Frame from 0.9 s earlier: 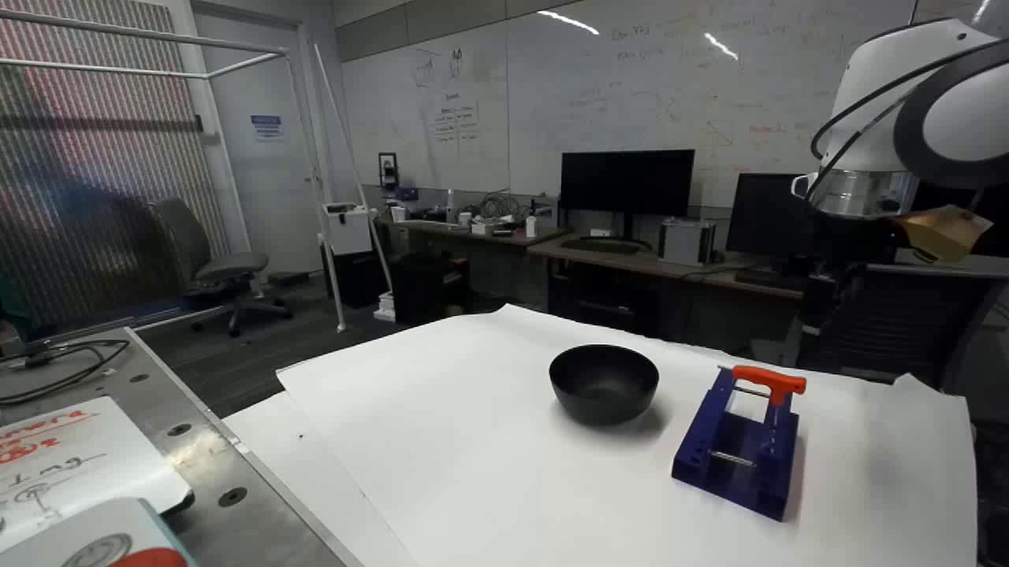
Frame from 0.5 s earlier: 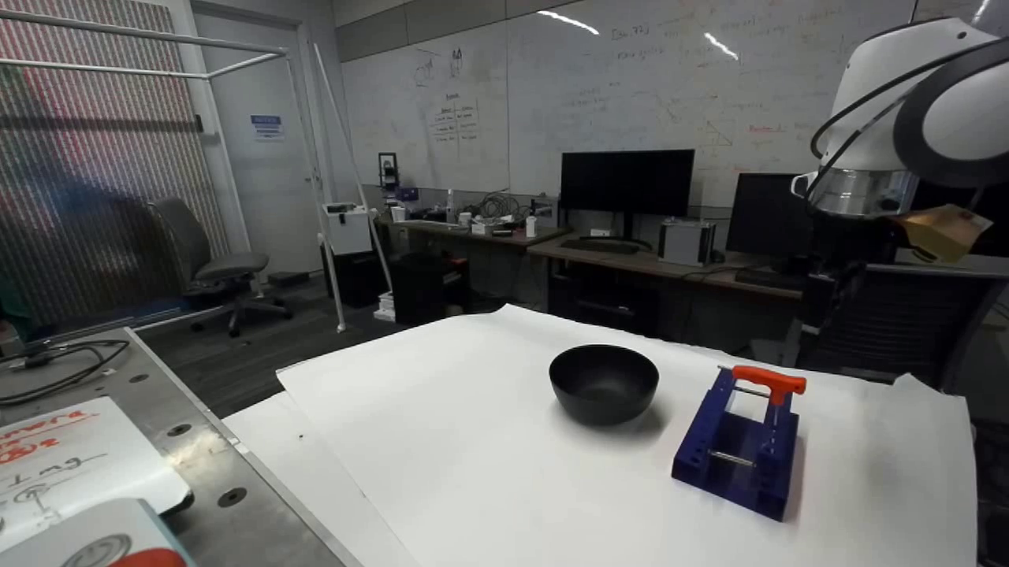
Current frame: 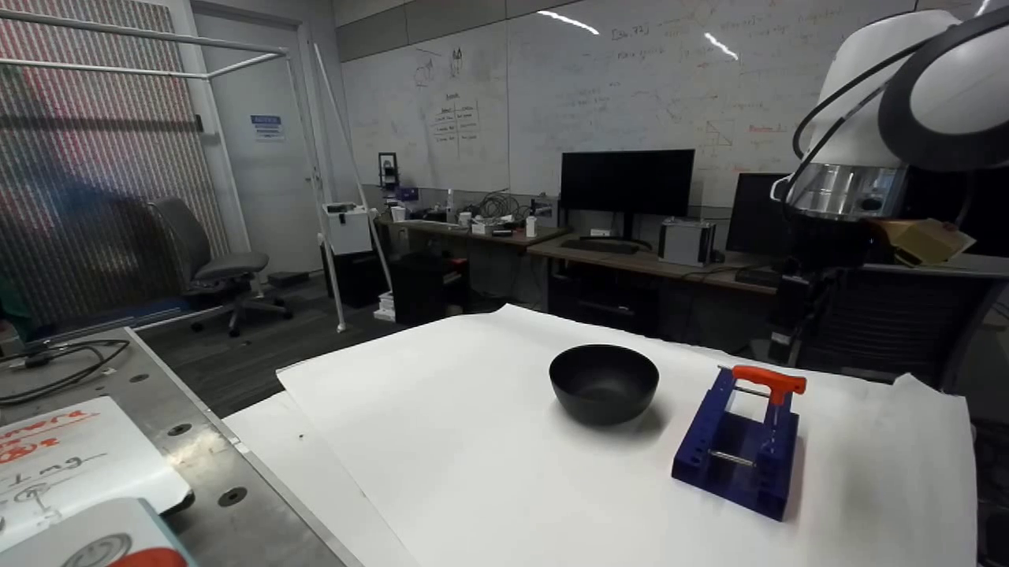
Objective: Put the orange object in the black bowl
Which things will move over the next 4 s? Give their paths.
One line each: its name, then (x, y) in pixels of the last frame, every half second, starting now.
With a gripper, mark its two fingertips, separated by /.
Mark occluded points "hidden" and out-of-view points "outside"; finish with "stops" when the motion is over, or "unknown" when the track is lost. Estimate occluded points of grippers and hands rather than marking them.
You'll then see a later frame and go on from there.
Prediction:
orange T-handle hex key: (771, 394) (771, 394) (770, 395) (763, 368) (751, 322) (740, 277) (702, 293) (658, 325) (620, 353)
blue tool stand: (736, 446) (736, 446) (734, 448) (731, 445) (727, 438) (723, 431) stops
black robot gripper: (777, 362)/(788, 334) (770, 411)/(782, 375) (773, 411)/(781, 388) (765, 379)/(771, 364) (750, 329)/(755, 317) (735, 279)/(739, 269) (694, 283)/(709, 278) (646, 301)/(676, 300) (605, 317)/(646, 320)

